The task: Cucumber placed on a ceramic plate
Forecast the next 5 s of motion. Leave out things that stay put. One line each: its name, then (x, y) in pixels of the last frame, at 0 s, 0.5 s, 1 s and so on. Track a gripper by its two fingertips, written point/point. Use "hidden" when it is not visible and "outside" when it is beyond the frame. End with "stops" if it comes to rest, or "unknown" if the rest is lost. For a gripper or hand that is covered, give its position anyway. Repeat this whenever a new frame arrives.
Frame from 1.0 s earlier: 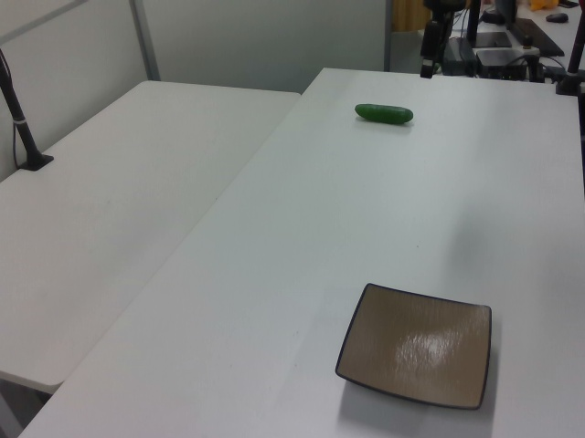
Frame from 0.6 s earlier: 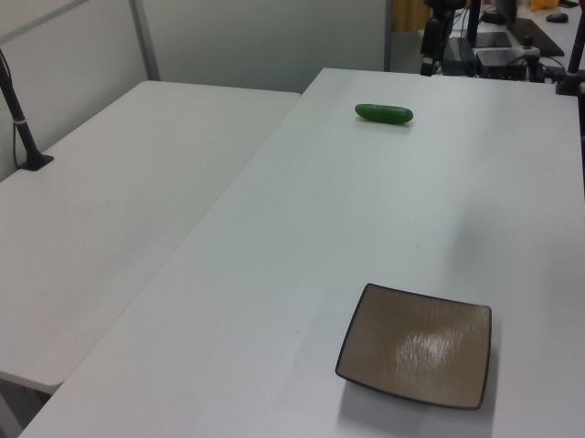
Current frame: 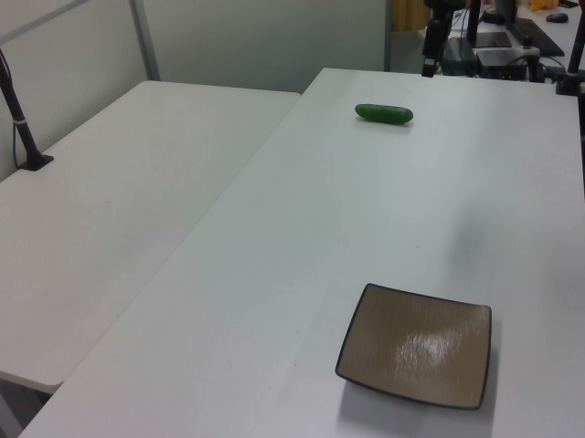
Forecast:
green cucumber: (384, 114) (384, 114) (384, 114) (384, 114) (384, 114) (384, 114) (384, 114) (384, 114) (382, 109) (379, 86) (390, 54)
gripper: (436, 63)/(428, 78) (439, 53)/(443, 69) (433, 59)/(434, 75) (421, 58)/(416, 75) (404, 60)/(394, 77) (391, 79)/(378, 96) (388, 98)/(375, 115) (388, 109)/(377, 122) (385, 112)/(378, 120) (381, 87)/(375, 94) (385, 50)/(380, 57)

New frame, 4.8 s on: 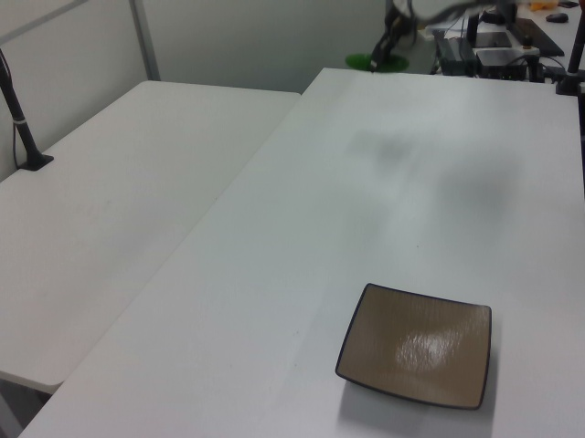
green cucumber: (377, 63) (407, 49) (421, 98) (432, 161) (436, 243) (433, 303) (433, 332) (431, 340) stops
gripper: (378, 64)/(372, 71) (407, 53)/(404, 59) (422, 101)/(420, 108) (435, 167)/(435, 176) (430, 249)/(426, 263) (428, 306)/(426, 323) (431, 323)/(429, 348) (426, 298)/(421, 336) (434, 209)/(421, 241) (452, 128)/(429, 151) (450, 85)/(432, 103)

